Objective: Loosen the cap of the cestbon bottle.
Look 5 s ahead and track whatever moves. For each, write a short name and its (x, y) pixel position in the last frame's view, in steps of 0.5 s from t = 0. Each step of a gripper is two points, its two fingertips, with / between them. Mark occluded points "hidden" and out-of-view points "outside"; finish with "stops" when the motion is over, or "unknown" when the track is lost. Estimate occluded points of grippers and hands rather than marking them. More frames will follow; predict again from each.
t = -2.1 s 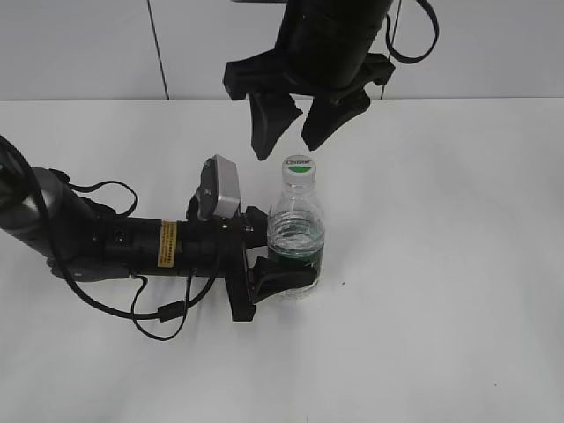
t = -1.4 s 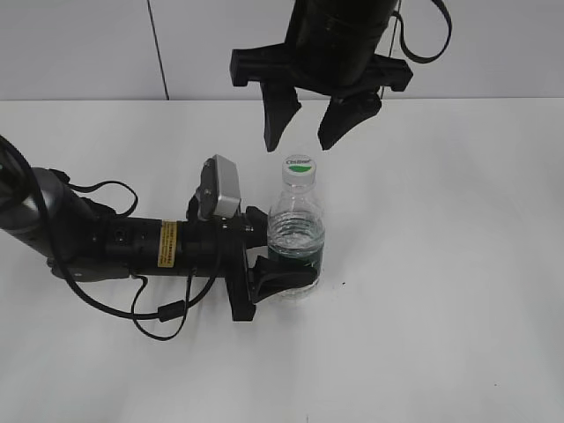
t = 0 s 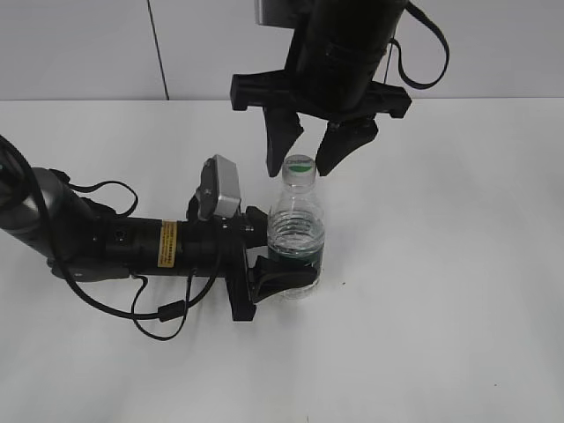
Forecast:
robot's right gripper: (271, 171)/(313, 170) (277, 172)/(311, 171) (285, 172)/(312, 168) (293, 179)/(304, 161) (294, 176)/(295, 155) (298, 173)/(290, 153) (300, 174)/(291, 154) (299, 177)/(288, 153) (293, 167)/(283, 133) (251, 80)/(280, 60) (253, 67)/(297, 67)

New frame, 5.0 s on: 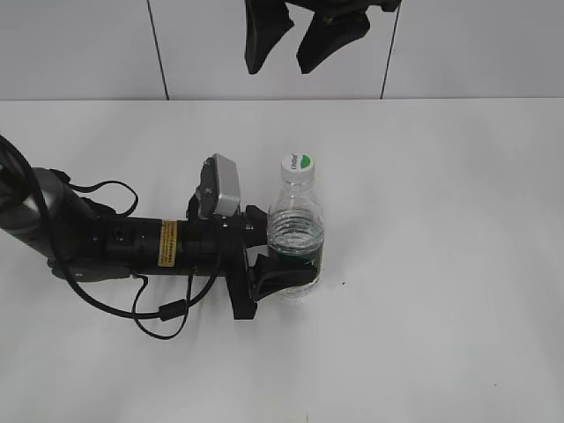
robot's right gripper: (253, 67)/(297, 67) (267, 127)/(311, 128) (275, 155)/(318, 154) (272, 167)/(314, 166) (273, 167)/(313, 166) (273, 167)/(312, 166) (276, 174)/(315, 173) (280, 174)/(310, 173) (287, 182)/(302, 165) (295, 184)/(295, 162) (302, 182)/(288, 160)

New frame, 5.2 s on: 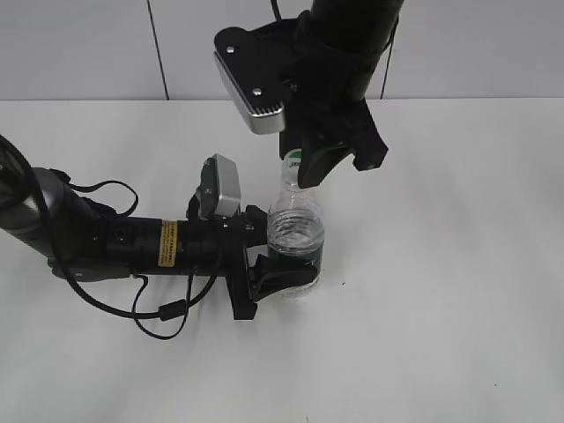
white and green bottle cap: (298, 163) (298, 162) (292, 135) (353, 107) (414, 101) (472, 165) (496, 213) (489, 227) (485, 232) stops
robot's left gripper: (310, 243)/(317, 271) (310, 243)/(317, 270) (310, 245)/(317, 272) (310, 245)/(317, 272) (310, 244)/(317, 272) (310, 244)/(317, 272) (310, 244)/(317, 272) (310, 244)/(317, 272) (310, 244)/(317, 272) (309, 241)/(317, 268) (306, 231)/(318, 263)
robot's right gripper: (303, 182)/(287, 160) (303, 180)/(287, 158) (298, 153)/(284, 130) (323, 127)/(322, 103) (416, 101)/(435, 94) (474, 190)/(497, 190) (480, 218)/(502, 217) (475, 236)/(496, 235) (469, 236)/(503, 235) (477, 169)/(513, 168) (480, 151)/(517, 150)

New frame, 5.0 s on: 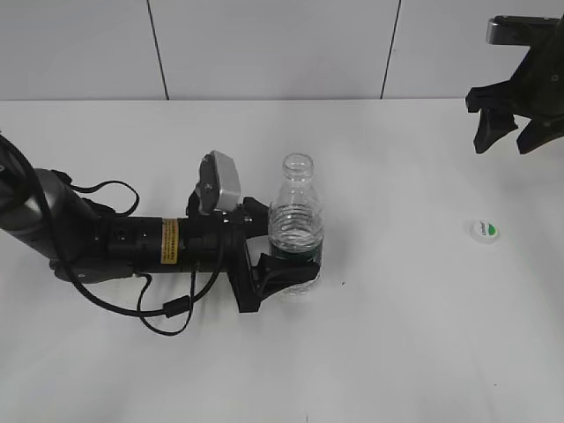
robot's left gripper: (307, 232)/(318, 264) (310, 221)/(322, 255) (318, 179)/(329, 216) (303, 82)/(322, 121) outside/(124, 19) (7, 142)/(66, 148) outside outside outside stops
robot's right gripper: (480, 151)/(517, 150) (481, 153)/(518, 152) (483, 156)/(521, 155) (501, 92)/(541, 92) (509, 64)/(550, 64) (525, 93)/outside (548, 152)/outside outside outside stops

